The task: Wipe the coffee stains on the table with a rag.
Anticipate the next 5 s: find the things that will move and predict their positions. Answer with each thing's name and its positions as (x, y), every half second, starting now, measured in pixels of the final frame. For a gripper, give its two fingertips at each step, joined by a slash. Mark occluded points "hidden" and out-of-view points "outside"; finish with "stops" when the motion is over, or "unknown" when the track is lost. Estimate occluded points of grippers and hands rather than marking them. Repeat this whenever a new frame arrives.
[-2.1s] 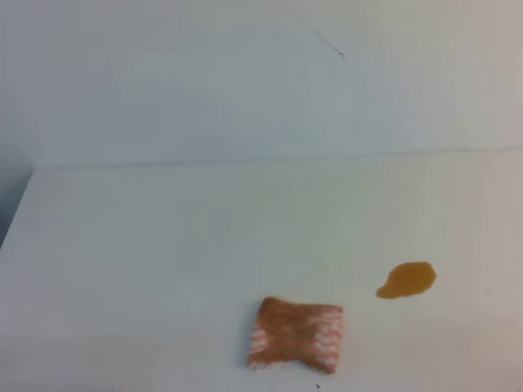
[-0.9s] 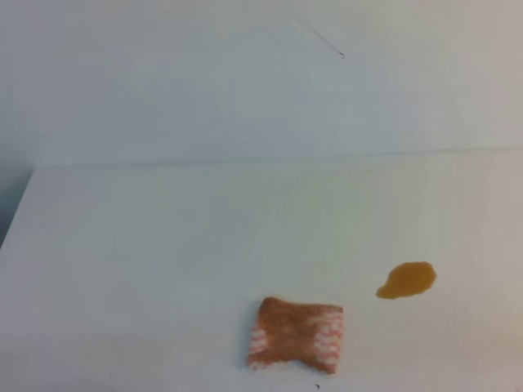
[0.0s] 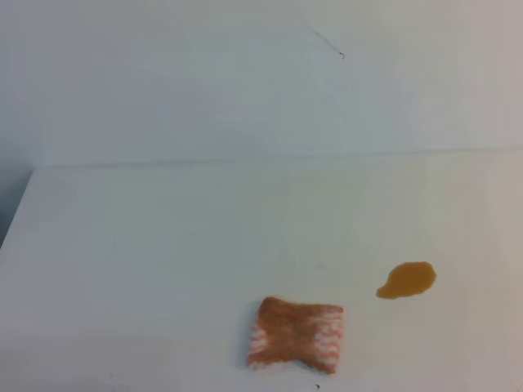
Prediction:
stained pink and white rag: (297, 334) (297, 334) (297, 334) (297, 334) (296, 334) (293, 328) (312, 281) (434, 249) (459, 259) (428, 267) (386, 270)
robot's right gripper: outside (511, 235)/(511, 234) (333, 270)/(339, 262) (296, 303)/(313, 266) (290, 320)/(302, 272) (294, 317)/(300, 297) (307, 255)/(310, 251) (439, 213)/(444, 211) (465, 226)/(470, 224) (442, 235)/(447, 233) (366, 251)/(370, 248)

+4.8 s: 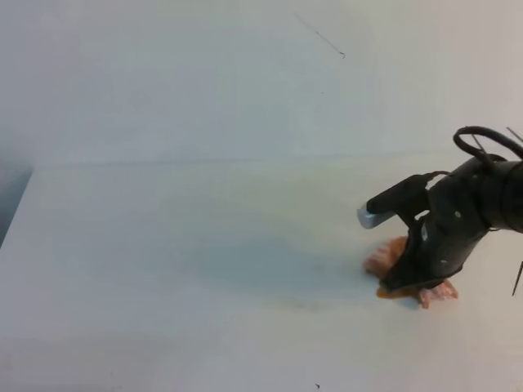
stained pink and white rag: (409, 271) (350, 268) (320, 285) (390, 265) (440, 252) (401, 261) (339, 284) (366, 301) (388, 308) (404, 301) (418, 296)
robot's right gripper: (396, 244)/(400, 241) (337, 250)/(341, 248) (316, 257)/(321, 255) (379, 249)/(382, 247) (432, 208)/(437, 206) (390, 231)/(395, 230) (289, 289)/(292, 287) (295, 315)/(299, 311) (387, 254)/(392, 252) (399, 243)/(415, 238) (409, 185)/(446, 172)

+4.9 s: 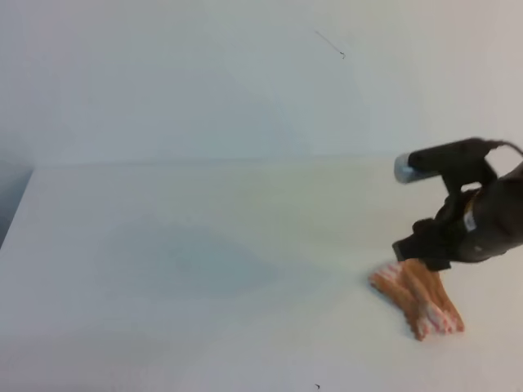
robot's right gripper: (394, 211)/(434, 198) outside outside outside outside outside outside stops

